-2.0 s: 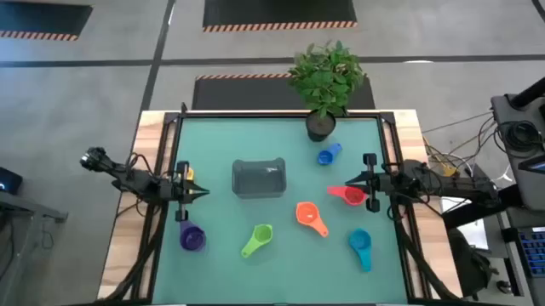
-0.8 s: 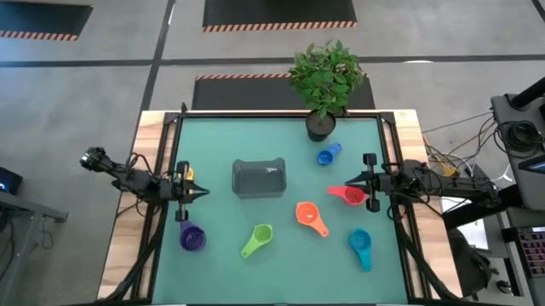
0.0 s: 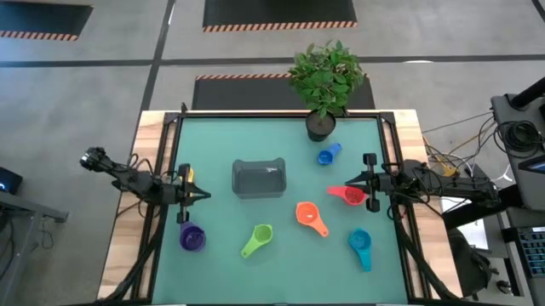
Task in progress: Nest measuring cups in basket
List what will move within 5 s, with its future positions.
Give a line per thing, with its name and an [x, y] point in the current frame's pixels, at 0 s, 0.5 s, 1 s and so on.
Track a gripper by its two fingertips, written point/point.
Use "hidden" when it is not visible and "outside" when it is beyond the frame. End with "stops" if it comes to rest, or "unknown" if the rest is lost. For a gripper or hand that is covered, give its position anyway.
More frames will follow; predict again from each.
robot's left gripper: [211, 197]/[211, 197] [211, 197]/[211, 197] [211, 196]/[211, 196] [204, 192]/[204, 192] [183, 188]/[183, 188] [208, 200]/[208, 200] [263, 217]/[263, 217] [291, 222]/[291, 222] [301, 228]/[301, 228] [307, 221]/[306, 226] [308, 216]/[306, 226]
robot's right gripper: [344, 186]/[344, 186] [344, 185]/[344, 185] [344, 184]/[344, 184] [352, 172]/[352, 172] [361, 166]/[361, 166] stops

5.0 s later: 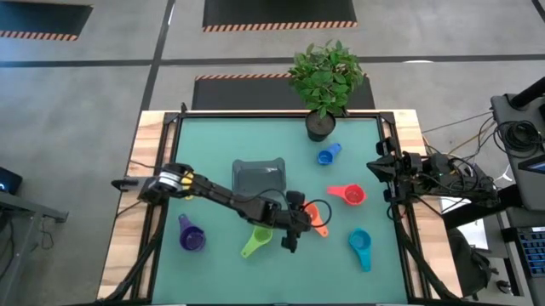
orange measuring cup: [311, 218] [311, 218] [313, 216] [319, 218] [309, 224] [258, 207] [218, 224] [192, 233] stops
robot's left gripper: [308, 216]/[306, 226] [304, 218]/[303, 224] [304, 221]/[304, 221] [312, 227]/[312, 227] [306, 232]/[306, 232] [261, 227]/[261, 227] [225, 247]/[225, 247] [197, 247]/[197, 247] [195, 238]/[196, 238] [196, 236]/[198, 236] [196, 235]/[203, 236]

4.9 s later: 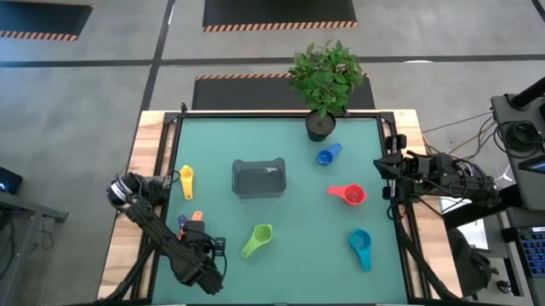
robot's left gripper: [195, 236]/[200, 236] [222, 223]/[225, 225] [221, 219]/[221, 219] [215, 218]/[215, 218] [206, 218]/[206, 218] [196, 214]/[196, 214] [205, 213]/[205, 213] [199, 213]/[199, 213] [191, 215]/[191, 215] [189, 218]/[189, 218] [192, 219]/[192, 219]

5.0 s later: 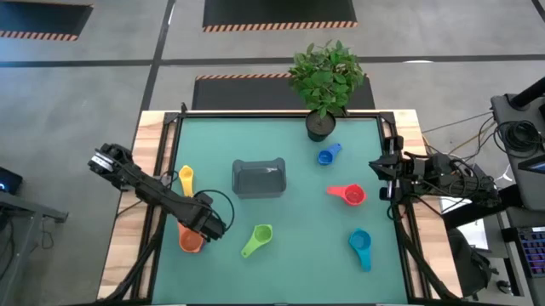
robot's left gripper: [192, 219]/[192, 219] [225, 204]/[225, 204] [239, 199]/[239, 199] [250, 195]/[250, 195] [242, 173]/[242, 173] stops
robot's right gripper: [363, 165]/[363, 165] [363, 165]/[363, 165] [358, 167]/[358, 167] [357, 162]/[357, 162] [333, 173]/[333, 173] [333, 184]/[333, 184] [350, 200]/[350, 200] [352, 204]/[353, 200] [352, 210]/[353, 200] [353, 206]/[353, 206] [343, 207]/[343, 207]

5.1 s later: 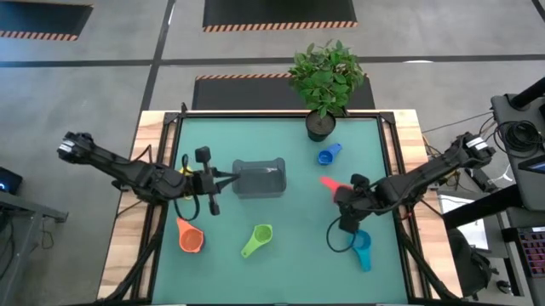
red measuring cup: [340, 190] [303, 199] [267, 208] [242, 214] [224, 217] [208, 221] [196, 226] [191, 231] [187, 236] stops
robot's left gripper: [240, 177]/[240, 177] [231, 190]/[231, 190] [230, 189]/[230, 189] [228, 192]/[228, 192] [214, 192]/[214, 192] [211, 194]/[211, 194] [210, 193]/[210, 193] [210, 193]/[210, 193] [209, 192]/[209, 192] [209, 193]/[209, 193] [209, 211]/[209, 211]
robot's right gripper: [339, 207]/[339, 207] [309, 216]/[309, 216] [270, 223]/[270, 223] [248, 228]/[248, 228] [230, 230]/[230, 230] [214, 235]/[214, 235] [203, 240]/[203, 240] [202, 242]/[202, 242] [199, 242]/[199, 241] [201, 244]/[200, 240] [234, 236]/[234, 236]

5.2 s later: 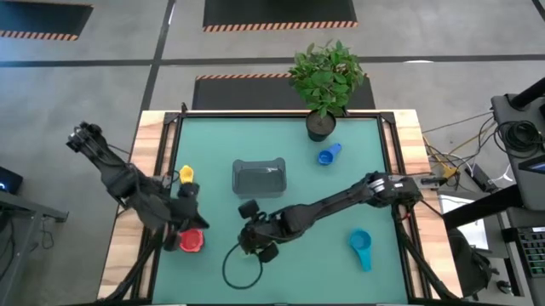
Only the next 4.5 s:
red measuring cup: [186, 238] [187, 237] [188, 236] [189, 235] [191, 234] [192, 233] stops
robot's left gripper: [208, 228]/[208, 228] [183, 243]/[183, 243] [169, 244]/[169, 244] [170, 237]/[170, 237] [176, 227]/[176, 227] [182, 223]/[182, 223] [185, 220]/[185, 220] [187, 220]/[187, 220] stops
robot's right gripper: [244, 233]/[244, 233] [254, 220]/[254, 220] [265, 213]/[265, 213] [264, 212]/[264, 212] [264, 212]/[264, 212] [264, 211]/[264, 211] [243, 212]/[243, 212] [224, 222]/[224, 222] [212, 224]/[212, 224] [213, 225]/[213, 225]

